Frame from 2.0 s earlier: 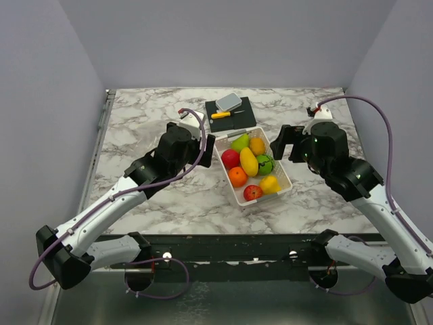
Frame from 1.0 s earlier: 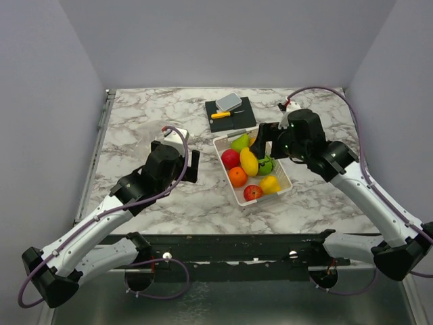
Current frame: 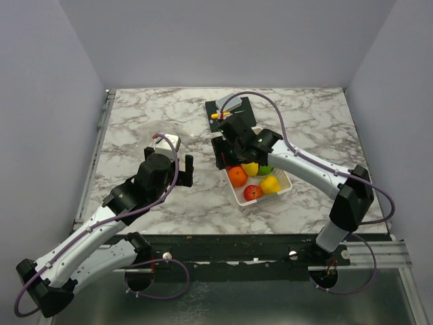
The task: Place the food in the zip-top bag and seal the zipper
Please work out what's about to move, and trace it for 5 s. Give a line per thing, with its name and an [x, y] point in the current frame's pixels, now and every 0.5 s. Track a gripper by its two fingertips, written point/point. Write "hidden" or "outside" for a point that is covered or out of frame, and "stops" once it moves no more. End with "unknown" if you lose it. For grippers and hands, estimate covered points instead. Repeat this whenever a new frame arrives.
white plastic basket: [252, 167] [252, 167] [253, 167] [256, 168] [267, 170] [278, 171] stops
long yellow mango: [248, 162] [248, 162] [249, 162] [252, 164] [262, 166] [273, 167] [277, 167] stops
round orange: [237, 177] [237, 177] [238, 177] [241, 179] [250, 181] [260, 181] [263, 180] stops
solid red round fruit: [230, 158] hidden hidden hidden hidden hidden [259, 162] stops
red-yellow apple: [253, 193] [253, 193] [253, 193] [255, 195] [262, 197] [271, 198] stops
yellow lemon: [270, 185] [270, 185] [270, 185] [272, 187] [281, 191] [291, 194] [294, 194] stops
small striped green watermelon: [264, 165] [264, 165] [264, 165] [267, 168] [276, 172] [287, 174] [291, 174] stops
green pear: hidden [240, 143] hidden [248, 144] [256, 145] [268, 147] hidden hidden hidden hidden hidden
golden yellow-orange fruit: hidden hidden hidden [264, 148] [272, 150] [283, 151] hidden hidden hidden hidden hidden
robot's left gripper: [168, 162]/[193, 167] [168, 162]/[193, 167] [168, 162]/[193, 168] [168, 162]/[193, 168] [168, 162]/[193, 168] [168, 162]/[193, 168] [167, 162]/[192, 167] [169, 140]/[195, 145] [150, 124]/[175, 125] [140, 119]/[163, 117] [139, 132]/[160, 128]
robot's right gripper: [218, 165]/[232, 161] [218, 173]/[229, 169] [221, 176]/[228, 173] [227, 173]/[228, 173] [239, 174]/[239, 174] [252, 173]/[252, 173] [245, 167]/[253, 165] [238, 157]/[253, 154] [239, 156]/[260, 152] [243, 160]/[264, 156] [246, 164]/[267, 159]

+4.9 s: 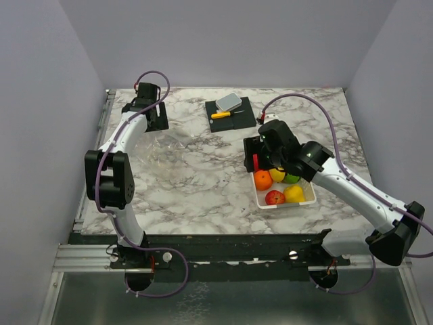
clear zip-top bag: [164, 149] [164, 150] [163, 153] [166, 157] [180, 159] [195, 162] [204, 166] [207, 167] [208, 168] [213, 168] [225, 165]
robot's left gripper: [139, 131]/[160, 128] [146, 137]/[158, 134] [154, 139]/[154, 139] [157, 138]/[157, 138] [175, 137]/[175, 137] [193, 144]/[193, 144] [199, 149]/[199, 149] [202, 152]/[202, 152] [203, 153]/[203, 153] [200, 150]/[201, 150] [189, 140]/[203, 148]
robot's right gripper: [246, 163]/[266, 158] [246, 164]/[266, 159] [246, 164]/[266, 160] [244, 164]/[264, 159] [248, 156]/[268, 152] [247, 152]/[265, 148] [240, 153]/[254, 151] [232, 152]/[244, 151] [234, 153]/[238, 153] [238, 152]/[238, 152] [240, 151]/[240, 151]

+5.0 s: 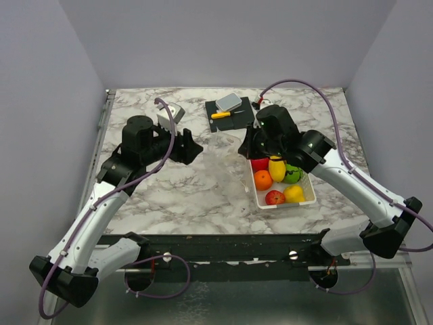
clear zip-top bag: [226, 165] [223, 157] [218, 153] [211, 153] [207, 154] [202, 154] [193, 156] [193, 164] [193, 167] stops
robot's left gripper: [189, 140]/[203, 147] [189, 138]/[205, 142] [189, 145]/[205, 145] [192, 147]/[204, 145] [192, 147]/[200, 146] [193, 146]/[193, 146] [180, 139]/[180, 139] [176, 147]/[176, 147] [176, 152]/[176, 152] [179, 152]/[179, 152] [185, 155]/[185, 155]
robot's right gripper: [240, 150]/[240, 150] [238, 144]/[238, 144] [232, 142]/[232, 142] [223, 140]/[223, 140] [220, 140]/[220, 140] [220, 138]/[220, 138] [230, 141]/[230, 141] [228, 153]/[228, 153] [221, 153]/[227, 153] [222, 144]/[236, 144] [255, 154]/[273, 154]

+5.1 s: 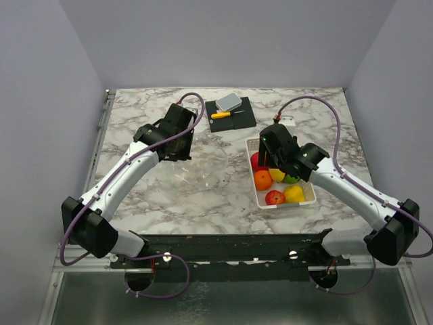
long yellow mango: [277, 167] [277, 167] [277, 167] [276, 167] [277, 166] [268, 161] [248, 160] [223, 165] [209, 163] [208, 162] [186, 174]
robot's left gripper: [186, 156]/[186, 156] [188, 160]/[188, 160] [188, 160]/[188, 160] [188, 161]/[188, 161] [188, 161]/[188, 161] [188, 161]/[188, 161] [188, 160]/[188, 160] [189, 160]/[189, 160] [191, 161]/[191, 161] stops
robot's right gripper: [261, 158]/[280, 159] [269, 167]/[291, 169] [269, 164]/[290, 167] [271, 167]/[286, 169] [273, 167]/[285, 169] [272, 159]/[284, 159] [246, 163]/[256, 159] [223, 169]/[232, 165] [204, 166]/[215, 163] [204, 162]/[219, 161] [204, 158]/[222, 157]

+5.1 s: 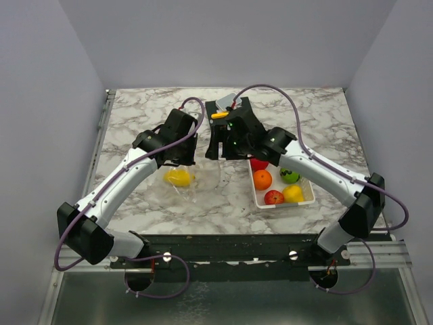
round orange: [262, 179] [262, 179] [262, 179] [262, 180] [263, 180] [265, 177] [267, 171] [252, 160] [230, 160] [212, 163] [206, 166]
robot's right gripper: [207, 155]/[225, 155] [234, 158]/[254, 156] [261, 167]/[281, 166] [259, 172]/[279, 173] [255, 176]/[275, 177] [257, 179]/[275, 180] [260, 171]/[278, 171] [249, 156]/[266, 155] [222, 162]/[238, 157] [204, 166]/[220, 160] [197, 170]/[213, 165]

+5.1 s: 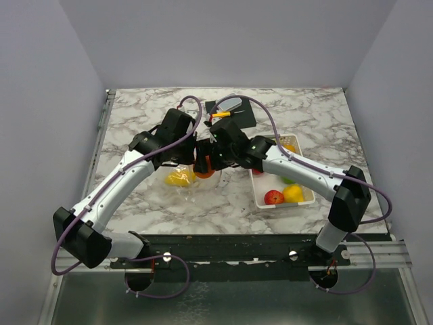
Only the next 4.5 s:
long yellow mango: [180, 177] [173, 180] [169, 181] stops
round orange: [204, 167] [195, 173] [190, 177] stops
robot's right gripper: [196, 169]/[212, 164] [195, 168]/[215, 162] [201, 161]/[222, 156] [221, 158]/[244, 153] [249, 155]/[272, 155] [259, 158]/[281, 161] [256, 157]/[277, 163] [254, 156]/[274, 164] [253, 161]/[271, 169] [255, 160]/[271, 167]

